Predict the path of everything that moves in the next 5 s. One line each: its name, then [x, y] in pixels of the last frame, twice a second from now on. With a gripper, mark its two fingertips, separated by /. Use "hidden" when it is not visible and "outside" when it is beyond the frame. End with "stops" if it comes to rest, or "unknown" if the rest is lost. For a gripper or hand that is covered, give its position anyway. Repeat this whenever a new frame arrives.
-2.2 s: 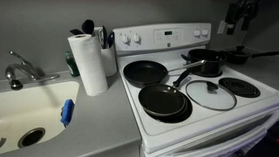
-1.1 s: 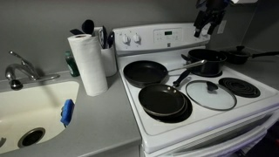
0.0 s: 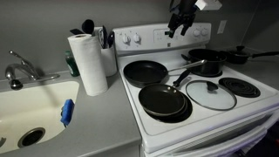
gripper: [181, 35]/[171, 37] [162, 33]/[152, 34] [141, 35]/[131, 35] [128, 27]/[118, 26] [122, 28]/[113, 26] [123, 30]/[114, 28] [123, 34]/[114, 32] [120, 30]/[111, 26] [120, 32]/[112, 28] stops

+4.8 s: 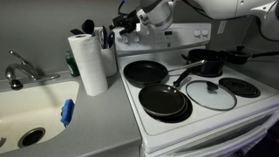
gripper: [120, 33]/[111, 29] [120, 33]/[110, 28] [121, 33]/[110, 27] [123, 35]/[112, 27] [124, 33]/[112, 25] [122, 30]/[111, 20] [122, 33]/[111, 23] stops

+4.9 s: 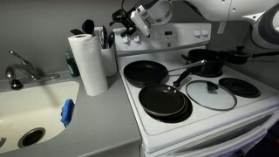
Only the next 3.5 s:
gripper: [121, 35]/[111, 26] [121, 33]/[110, 23] [120, 33]/[110, 23] [120, 34]/[110, 24] [120, 36]/[110, 26] [119, 37]/[109, 28] [123, 36]/[111, 29] [136, 30]/[124, 28]

